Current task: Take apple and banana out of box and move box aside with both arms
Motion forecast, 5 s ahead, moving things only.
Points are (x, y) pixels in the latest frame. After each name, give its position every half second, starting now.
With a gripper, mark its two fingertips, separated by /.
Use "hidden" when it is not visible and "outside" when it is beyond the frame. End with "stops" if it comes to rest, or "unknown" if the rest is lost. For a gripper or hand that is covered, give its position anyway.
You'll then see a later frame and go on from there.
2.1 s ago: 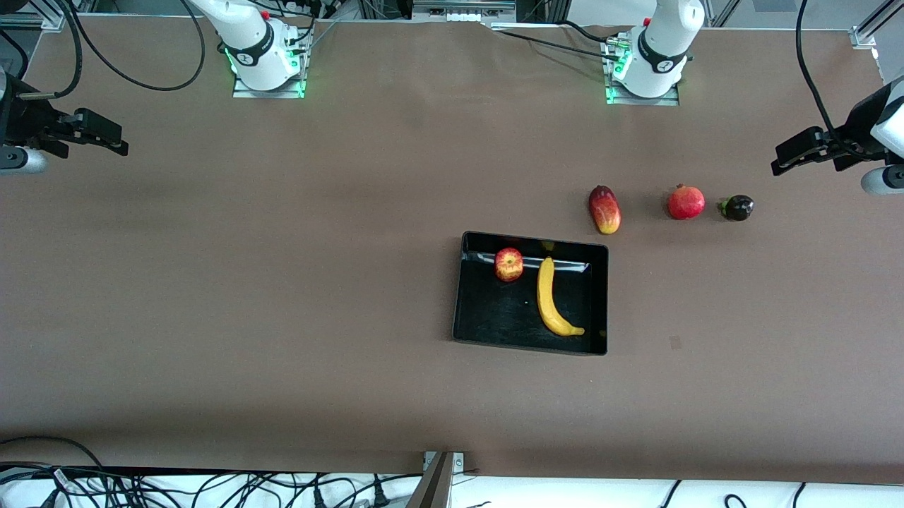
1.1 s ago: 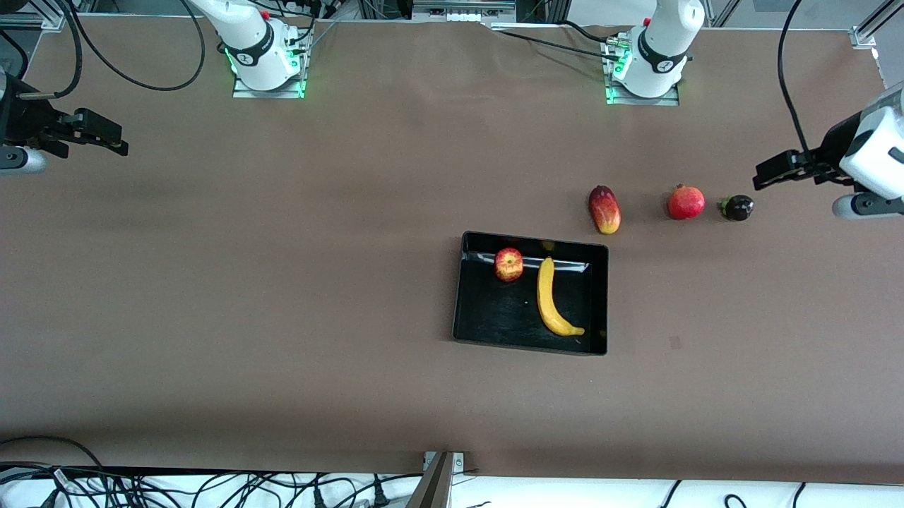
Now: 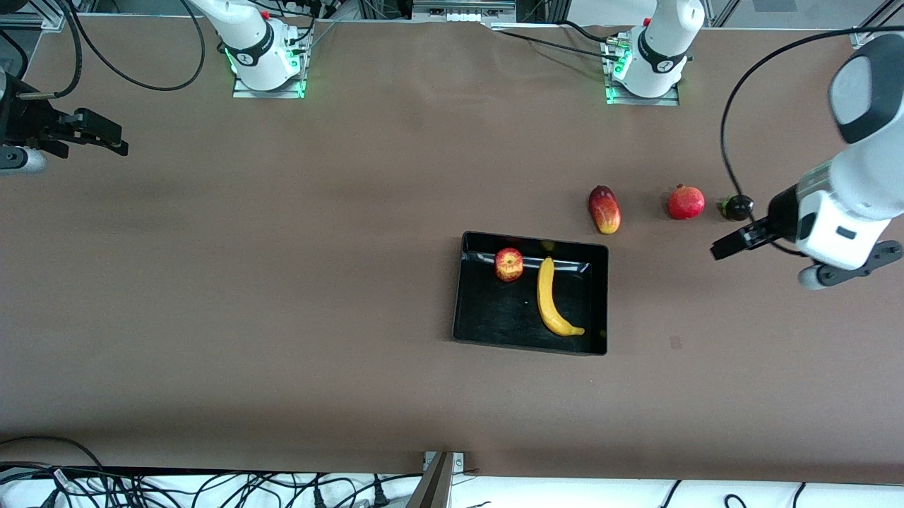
red-yellow apple: (509, 264) (509, 264) (509, 264) (509, 264) hidden hidden hidden hidden hidden (581, 270) (658, 295)
robot's left gripper: (717, 252)/(762, 235) (621, 259)/(666, 244) (569, 278)/(609, 261) (529, 280)/(566, 263) (503, 277)/(538, 262) (488, 279)/(521, 265) (485, 278)/(518, 264) (490, 276)/(513, 266) (507, 274)/(531, 262) (574, 285)/(602, 272) (661, 303)/(688, 294)

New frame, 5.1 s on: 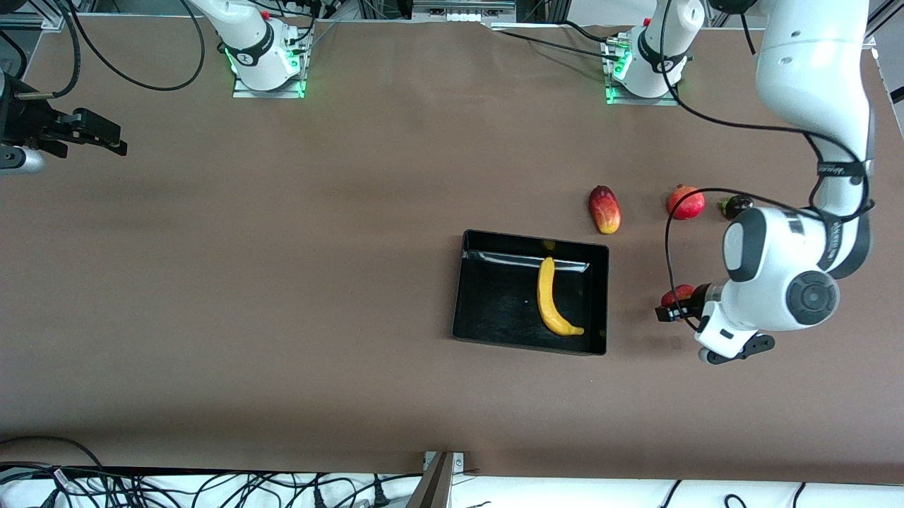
robot's left gripper: (662, 310)/(689, 303) (653, 311)/(679, 306) (659, 311)/(687, 307) (653, 304)/(693, 299) (607, 284)/(649, 276) (559, 286)/(598, 275) (550, 299)/(586, 287) (538, 301)/(573, 288) (534, 305)/(567, 291) (534, 306)/(565, 291) (540, 304)/(553, 298)
robot's right gripper: (67, 152)/(122, 150) (68, 152)/(122, 150) (68, 152)/(122, 150) (68, 152)/(122, 150) (68, 152)/(122, 150) (68, 152)/(122, 150) (68, 152)/(122, 150) (68, 152)/(122, 150) (68, 152)/(122, 150) (63, 151)/(118, 150) (50, 150)/(104, 151)

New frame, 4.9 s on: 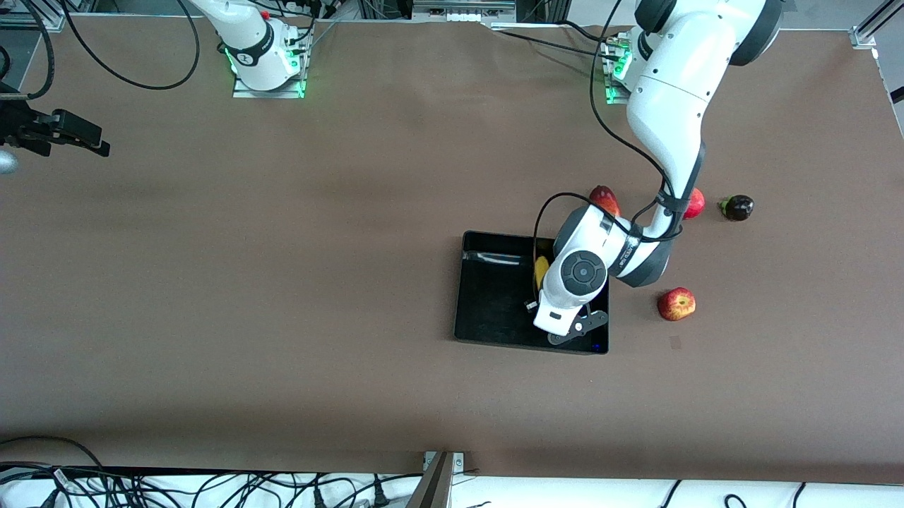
yellow banana: (551, 299) (556, 293) (565, 283) (610, 273) (698, 287) (719, 294) (740, 301) (743, 304) (737, 305) stops
robot's left gripper: (540, 304)/(554, 298) (542, 302)/(554, 296) (551, 291)/(564, 285) (588, 273)/(604, 268) (701, 290)/(717, 287) (716, 304)/(731, 304) (728, 303)/(743, 304) (720, 302)/(734, 304) (717, 302)/(740, 304) (713, 308)/(753, 313) (707, 296)/(752, 298)

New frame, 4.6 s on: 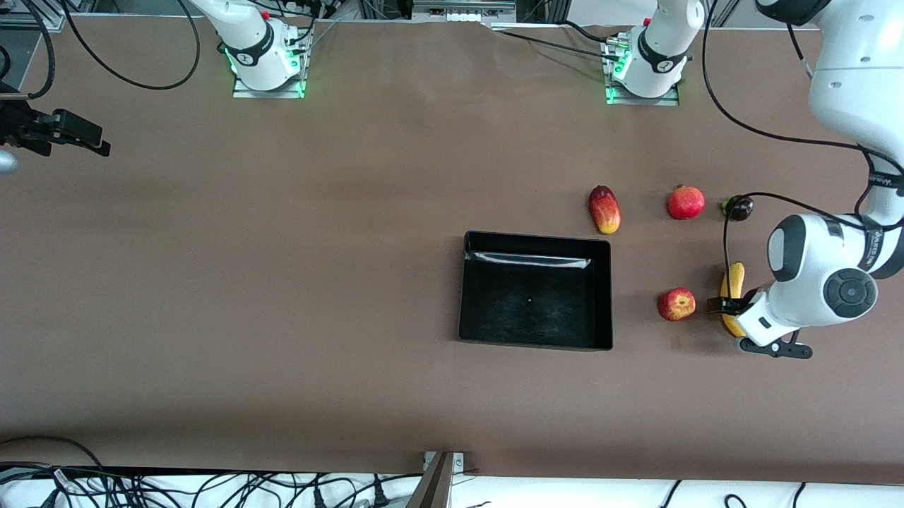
black plastic box: (537, 291) (537, 291) (537, 291) (537, 291) (537, 291) (537, 291) (537, 291) (537, 291) (531, 297) (471, 293) (378, 280)
robot's left gripper: (714, 309)/(756, 313) (703, 292)/(748, 293) (702, 248)/(750, 246) (719, 214)/(770, 210) (737, 195)/(789, 193) (748, 191)/(799, 189) (756, 189)/(808, 187) stops
robot's right gripper: (51, 150)/(105, 151) (50, 150)/(104, 151) (51, 150)/(105, 151) (71, 147)/(124, 145) (188, 183)/(235, 174) (327, 224)/(370, 225) (416, 243)/(457, 247) (456, 262)/(483, 263) (465, 269)/(468, 269) (432, 271)/(435, 272) (333, 260)/(335, 261)

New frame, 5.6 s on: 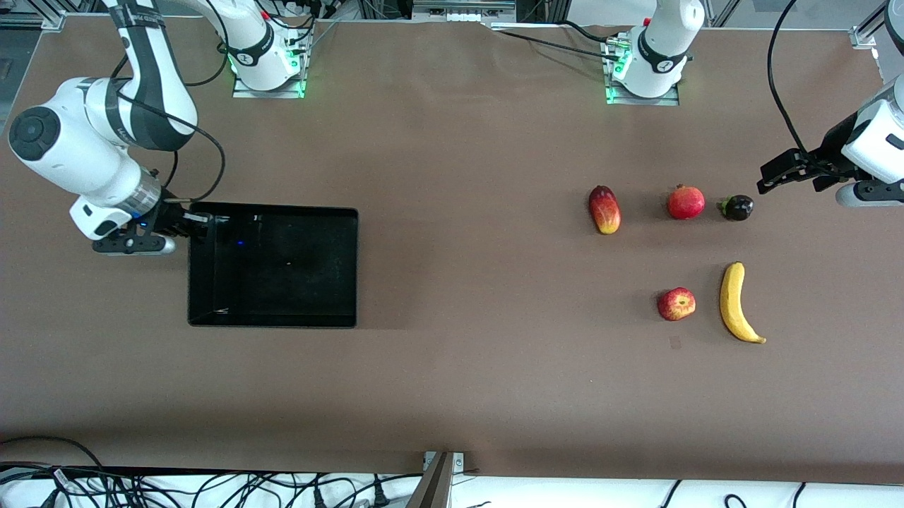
black plastic box: (273, 265) (266, 264) (259, 263) stops
robot's left gripper: (761, 189)/(813, 187) (761, 189)/(813, 187) (762, 189)/(814, 187) (779, 170)/(834, 168) stops
robot's right gripper: (201, 240)/(204, 240) (179, 245)/(182, 245) (187, 242)/(189, 242) (186, 245)/(188, 245) (175, 247)/(194, 245) (143, 233)/(184, 228) (94, 209)/(144, 199) (36, 189)/(91, 182) (16, 176)/(75, 171) (30, 167)/(87, 165) (39, 156)/(96, 154)

